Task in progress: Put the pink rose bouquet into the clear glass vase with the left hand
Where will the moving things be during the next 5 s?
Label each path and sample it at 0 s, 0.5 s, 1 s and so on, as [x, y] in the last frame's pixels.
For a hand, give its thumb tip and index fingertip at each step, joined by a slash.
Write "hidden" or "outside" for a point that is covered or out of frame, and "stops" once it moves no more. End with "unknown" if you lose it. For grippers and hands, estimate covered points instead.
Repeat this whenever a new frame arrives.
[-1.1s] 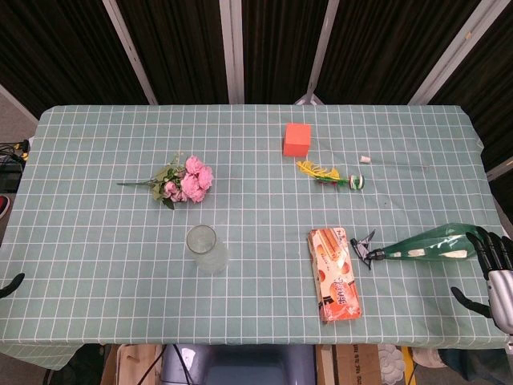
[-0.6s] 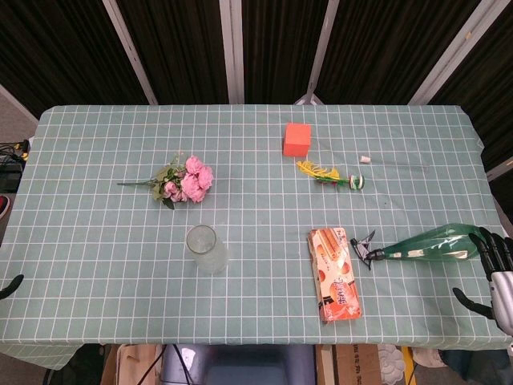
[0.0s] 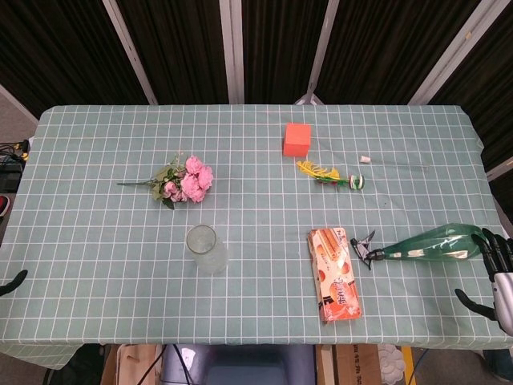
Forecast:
pink rose bouquet: [178, 181] [178, 181] [178, 181] [178, 181] [178, 181] [179, 181] [179, 180] [173, 175] [152, 160] [149, 162] [172, 185]
left robot hand: [26, 271]/[0, 218] [63, 233]/[52, 177] [111, 205]/[109, 152] [150, 208]/[152, 158] [168, 206]/[171, 158] [174, 203]/[181, 162] [173, 199]/[184, 164] [167, 191]/[175, 158] [141, 182]/[144, 139] [136, 192]/[133, 139] [159, 219]/[156, 160]
right robot hand: [456, 290]/[472, 235] [454, 289]/[470, 234] [454, 287]/[469, 233] [453, 286]/[467, 233] [451, 287]/[466, 233] [450, 287]/[464, 233] [450, 288]/[464, 234] [449, 289]/[462, 235] [446, 290]/[459, 236] [447, 290]/[460, 236] [449, 289]/[464, 236]

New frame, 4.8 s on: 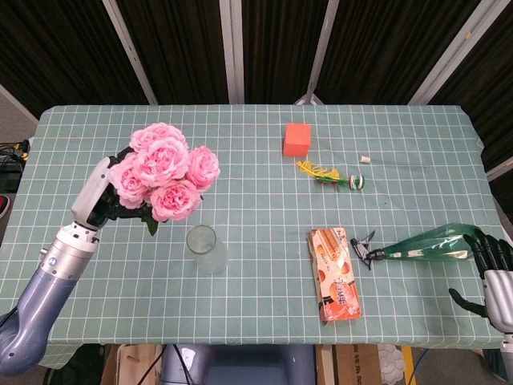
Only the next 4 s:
pink rose bouquet: [162, 176] [191, 203] [200, 217] [210, 223] [216, 230] [213, 234] stops
left robot hand: [152, 209]/[147, 154] [173, 237]/[174, 172] [184, 250]/[187, 185] [195, 252]/[200, 193] [204, 254]/[211, 202] [197, 260]/[208, 201] [190, 263]/[203, 200] [140, 257]/[149, 192] [77, 259]/[64, 206]

